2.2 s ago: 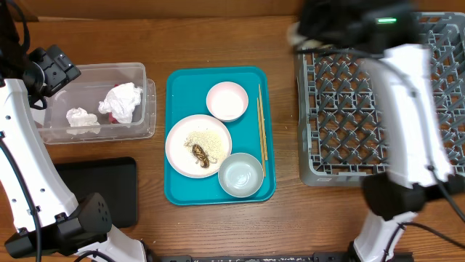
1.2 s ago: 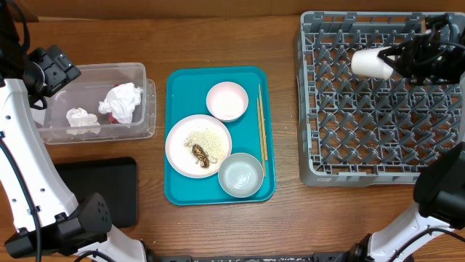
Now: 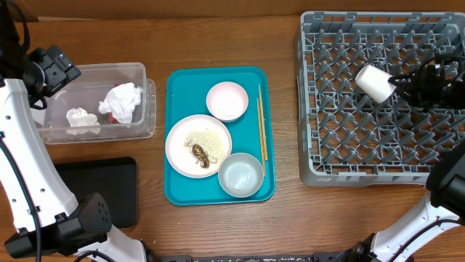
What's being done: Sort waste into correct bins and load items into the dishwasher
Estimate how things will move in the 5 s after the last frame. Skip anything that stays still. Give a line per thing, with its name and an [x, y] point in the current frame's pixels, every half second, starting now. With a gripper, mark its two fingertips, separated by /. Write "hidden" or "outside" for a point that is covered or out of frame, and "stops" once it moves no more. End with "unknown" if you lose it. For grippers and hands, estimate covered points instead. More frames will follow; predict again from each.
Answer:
white cup: [375, 83] [380, 87] [384, 100] [384, 100] [384, 100] [384, 100] [384, 100] [385, 103] [386, 103] hidden [386, 103]
robot's right gripper: [388, 81]/[390, 85] [397, 90]/[399, 95] [413, 86]/[417, 95] [388, 74]/[388, 74] [396, 89]/[397, 89] [396, 92]/[396, 92] [387, 84]/[387, 84] [393, 97]/[393, 97] [361, 65]/[375, 73] [243, 62]/[273, 61] [207, 89]/[239, 83]

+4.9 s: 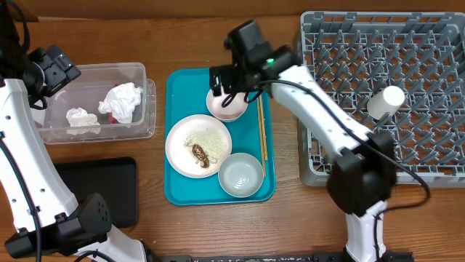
small pink bowl: [227, 101] [227, 101] [227, 101] [227, 101] [226, 101] [227, 101] [227, 101] hidden hidden hidden [365, 29]
robot's right gripper: [211, 86]/[243, 81] [189, 89]/[219, 83] [202, 99]/[221, 95] [204, 99]/[221, 97] [207, 102]/[219, 101] [203, 107]/[213, 106] [207, 108]/[211, 107] [207, 96]/[207, 96] [277, 27]/[277, 28] [391, 8]/[391, 8] [360, 10]/[360, 10]

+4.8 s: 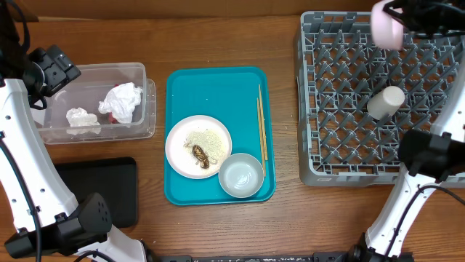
small pink bowl: [387, 25] [333, 34] [331, 43] [343, 49] [348, 52] [349, 54] [349, 54] [349, 54] [349, 54] [350, 56] [348, 60]
robot's right gripper: [383, 8]/[383, 8] [336, 22]/[336, 22] [334, 31]/[334, 32] [354, 35]/[355, 38] [385, 37]/[393, 50] [385, 22]/[386, 23] [344, 48]/[344, 48] [363, 54]/[363, 54] [350, 30]/[350, 30] [355, 50]/[355, 50] [369, 53]/[370, 53]

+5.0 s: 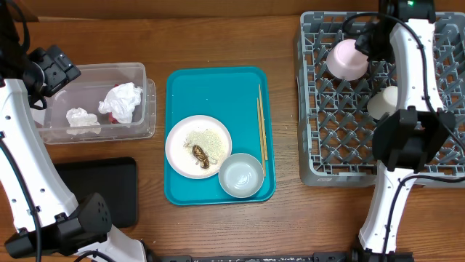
robot's right gripper: [369, 53]/[370, 53] [343, 43]/[350, 47] [262, 79]/[302, 80] [260, 97]/[301, 94] [242, 171]/[272, 160] [222, 181]/[244, 166] [220, 188]/[240, 175] [222, 199]/[240, 187] [219, 205]/[233, 193] [226, 195]/[226, 195] [227, 151]/[227, 151]

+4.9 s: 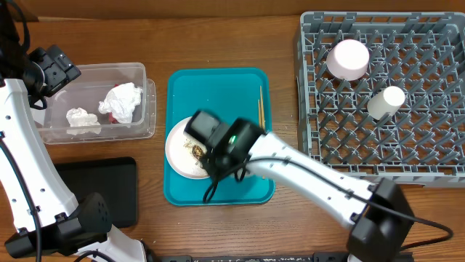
grey bowl: hidden [328, 111] [370, 96] [412, 82] [442, 72] [425, 85] [425, 99] [432, 106] [439, 124] stops
robot's right gripper: [220, 167]/[220, 167] [302, 104]/[302, 104] [375, 91]/[375, 91] [450, 66]/[450, 66] [449, 58]/[449, 58] [436, 71]/[436, 71] [435, 81]/[435, 81] [452, 95]/[451, 98] outside outside [447, 106]/[447, 106]

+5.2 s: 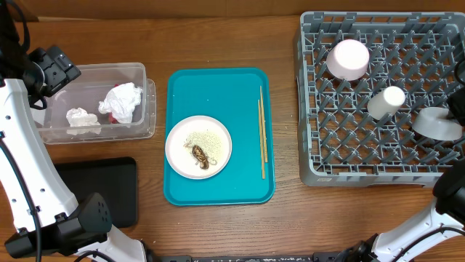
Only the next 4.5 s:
robot's right gripper: [450, 117]/[450, 117] [448, 134]/[448, 134] [398, 79]/[420, 99] [274, 97]/[310, 101] [245, 114]/[265, 114] [250, 120]/[264, 119] [248, 125]/[261, 124] [247, 123]/[261, 121] [247, 123]/[261, 122] [250, 124]/[254, 124]

